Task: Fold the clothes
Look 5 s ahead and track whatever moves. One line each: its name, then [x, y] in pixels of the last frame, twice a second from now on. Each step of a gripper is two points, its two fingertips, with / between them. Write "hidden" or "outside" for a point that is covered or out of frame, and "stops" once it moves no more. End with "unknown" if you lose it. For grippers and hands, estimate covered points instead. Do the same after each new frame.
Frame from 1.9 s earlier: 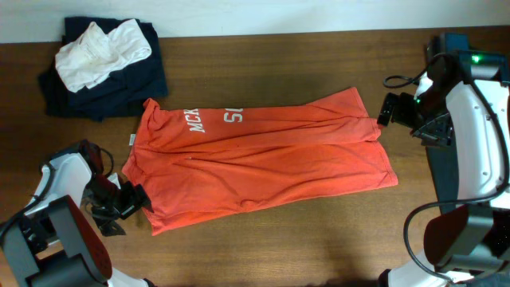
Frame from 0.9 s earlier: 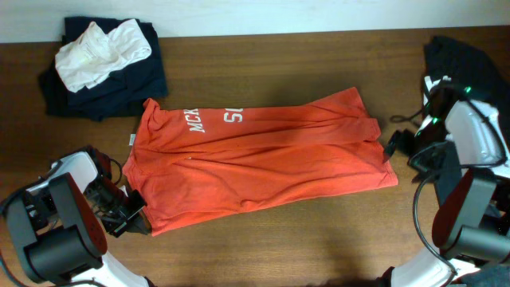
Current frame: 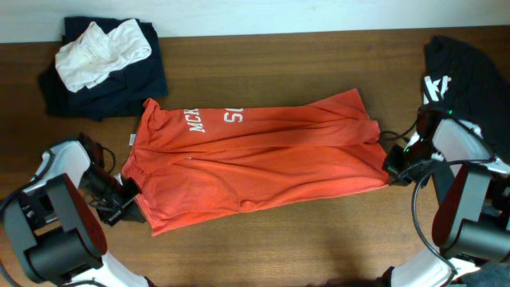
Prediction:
red t-shirt with white lettering: [251, 160] [252, 158] [252, 153] [252, 145] [252, 137] [248, 135] [238, 141] [229, 146] [229, 149] [234, 149] [247, 148]
robot's left gripper: [144, 222]/[144, 222] [123, 211]/[146, 191] [144, 230]/[170, 210] [163, 224]/[163, 224] [146, 153]/[146, 153] [125, 133]/[146, 117] [180, 136]/[180, 136] [135, 154]/[135, 154] [92, 140]/[122, 117] stops
robot's right gripper: [388, 183]/[389, 183] [402, 148]/[402, 148] [405, 147]/[405, 147] [405, 146]/[405, 147] [403, 108]/[403, 108] [378, 88]/[410, 107] [342, 111]/[343, 111] [347, 135]/[347, 135] [347, 101]/[377, 108] [321, 118]/[339, 122] [369, 131]/[369, 131]

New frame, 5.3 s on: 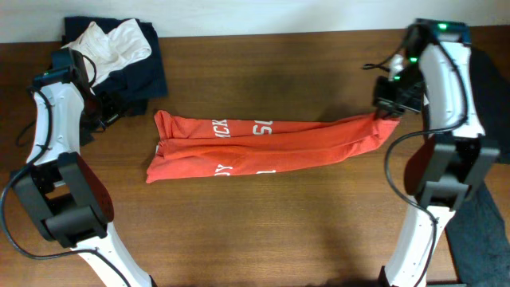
red t-shirt with white lettering: [267, 147] [241, 147] [237, 147] stops
robot's left gripper: [94, 140]/[125, 116] [95, 139]/[125, 116] [95, 139]/[125, 116] [95, 139]/[125, 116] [95, 139]/[125, 116] [95, 139]/[125, 116] [95, 139]/[125, 116] [95, 138]/[125, 115] [95, 137]/[125, 113] [126, 129]/[153, 111] [158, 146]/[179, 132]
robot's right gripper: [376, 119]/[376, 119] [285, 134]/[285, 134] [258, 138]/[290, 134] [245, 132]/[269, 123] [263, 135]/[264, 135] [248, 129]/[248, 128] [289, 129]/[289, 129] [296, 163]/[296, 163] [255, 175]/[257, 174] [332, 89]/[365, 102] [347, 90]/[380, 105]

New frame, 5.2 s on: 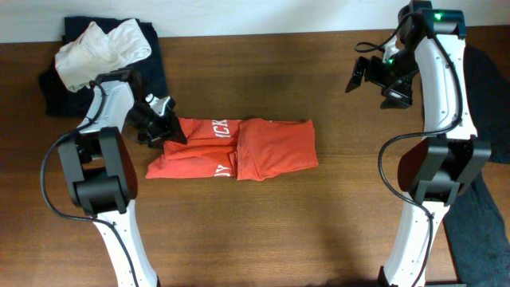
red t-shirt with white lettering: [235, 149] [234, 146] [234, 142] [233, 141] [233, 142] [234, 143] [235, 145] [235, 145] [235, 144] [240, 144] [261, 147]
robot's left gripper: [174, 146]/[185, 142] [134, 116]/[135, 115] [240, 131]/[261, 132] [186, 103]/[214, 98] [227, 132]/[251, 135] [244, 139]/[244, 139] [262, 158]/[266, 159] [154, 109]/[189, 96] [144, 110]/[181, 99] stops
robot's right gripper: [347, 90]/[380, 106] [347, 93]/[380, 108] [332, 95]/[366, 108] [331, 94]/[365, 107] [331, 94]/[365, 107] [331, 94]/[365, 107] [331, 93]/[365, 106] [259, 108]/[290, 106] [252, 126]/[258, 125] [284, 124]/[284, 123] [328, 142]/[351, 139]

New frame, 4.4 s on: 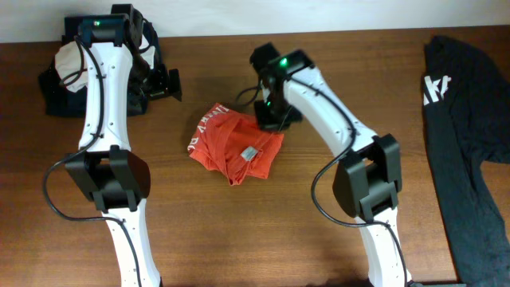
red t-shirt with white lettering: [235, 143] [261, 147] [261, 147] [261, 147] [261, 147] [261, 147] [261, 149] [261, 154] [265, 158] [269, 163] [276, 166]
robot's left gripper: [142, 110]/[179, 100] [142, 110]/[179, 100] [115, 112]/[154, 101] [92, 120]/[130, 105] stops
robot's right gripper: [273, 129]/[273, 129] [324, 153]/[337, 151] [249, 153]/[266, 141] [239, 180]/[250, 167] [239, 179]/[252, 167] [259, 191]/[259, 191] [240, 174]/[269, 157] [247, 167]/[255, 165] [277, 168]/[295, 163] [282, 165]/[305, 166] [307, 179]/[307, 179]

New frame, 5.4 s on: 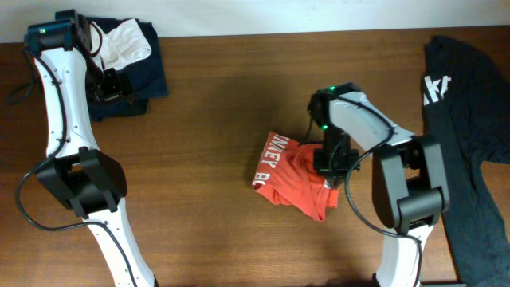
red t-shirt with white lettering: [297, 175] [300, 175] [300, 175] [299, 177] [298, 178] [286, 167] [226, 113] [165, 63] [133, 44] [122, 43] [112, 41]
robot's left gripper: [92, 119]/[131, 104] [180, 125]/[209, 111] [282, 157]/[282, 157] [274, 196]/[274, 196] [240, 132]/[266, 141] [262, 160]/[277, 164] [212, 117]/[212, 117] [135, 51]/[135, 51] [82, 34]/[82, 34] [47, 60]/[83, 48] [98, 37]/[106, 34]
robot's right gripper: [335, 188]/[338, 189] [363, 135]/[401, 149] [380, 132]/[401, 142] [380, 130]/[400, 139] [372, 126]/[408, 141] [372, 122]/[408, 137] stops

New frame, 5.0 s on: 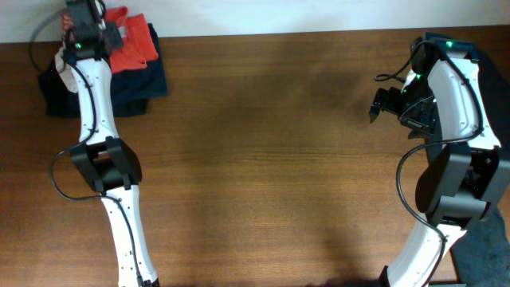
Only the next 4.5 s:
robot's left gripper: [98, 37]/[106, 34] [72, 33]/[103, 23] [85, 60]/[120, 50] [84, 45]/[125, 32] [113, 151]/[160, 143] [124, 141]/[172, 146] [153, 157]/[196, 175] [136, 182]/[177, 182] stops
robot's right gripper: [372, 121]/[408, 137] [372, 121]/[408, 137] [372, 121]/[408, 137] [372, 121]/[408, 137] [372, 121]/[408, 137] [372, 121]/[408, 137] [372, 121]/[408, 136] [372, 121]/[408, 136] [372, 121]/[408, 136] [381, 106]/[418, 121]

